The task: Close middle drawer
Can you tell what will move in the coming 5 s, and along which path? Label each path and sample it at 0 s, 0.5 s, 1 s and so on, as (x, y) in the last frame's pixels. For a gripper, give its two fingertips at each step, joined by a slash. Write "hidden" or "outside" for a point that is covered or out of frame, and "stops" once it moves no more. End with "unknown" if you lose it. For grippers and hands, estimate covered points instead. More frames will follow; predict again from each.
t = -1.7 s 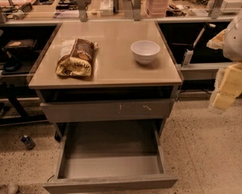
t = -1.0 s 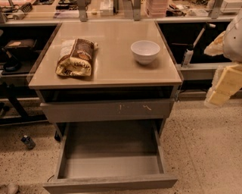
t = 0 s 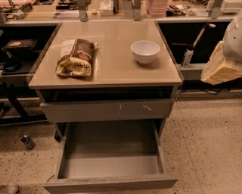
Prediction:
robot gripper: (204, 80)/(203, 77) (205, 97)/(204, 93) (206, 114)/(205, 110) (204, 135)/(203, 130) (202, 155)/(201, 150) (194, 175)/(193, 171) (173, 192)/(173, 192) (171, 192)/(171, 192) (161, 192)/(161, 192) (153, 192)/(153, 192) (150, 192)/(150, 192)

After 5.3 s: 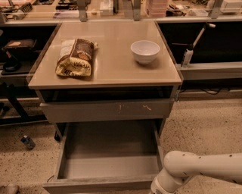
gray wooden drawer: (111, 155) (111, 155) (111, 155) (111, 154) (111, 151) (111, 148) stops
robot gripper: (148, 192)/(148, 192) (142, 192)/(142, 190) (141, 191)/(141, 188) (140, 191)/(141, 186) (139, 192)/(141, 181) (137, 192)/(141, 176) (137, 192)/(141, 175) (138, 192)/(140, 183) (141, 191)/(141, 188) (138, 186)/(138, 183) (133, 177)/(133, 174)

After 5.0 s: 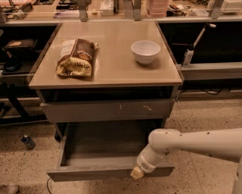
gray wooden drawer: (111, 147) (111, 144) (111, 143) (111, 143) (111, 142) (111, 135) (111, 132) (111, 132) (111, 132) (111, 132) (111, 130)
robot gripper: (133, 177)/(133, 174) (131, 174)/(131, 172) (131, 173)/(131, 171) (131, 173)/(131, 170) (128, 180)/(132, 164) (126, 185)/(134, 156) (126, 185)/(133, 156) (128, 177)/(131, 164) (127, 169)/(128, 163) (126, 163)/(126, 160) (126, 158)/(126, 156)

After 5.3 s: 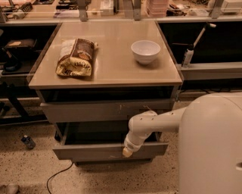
gray wooden drawer: (111, 129) (111, 129) (111, 129) (111, 127) (111, 123) (111, 120) stops
robot gripper: (125, 155)/(126, 153) (124, 158)/(126, 151) (123, 160)/(126, 149) (122, 162)/(127, 146) (121, 164)/(127, 143) (121, 163)/(127, 144) (125, 156)/(126, 152) (125, 154)/(125, 151) (122, 150)/(123, 147) (122, 148)/(122, 146) (121, 146)/(121, 144)

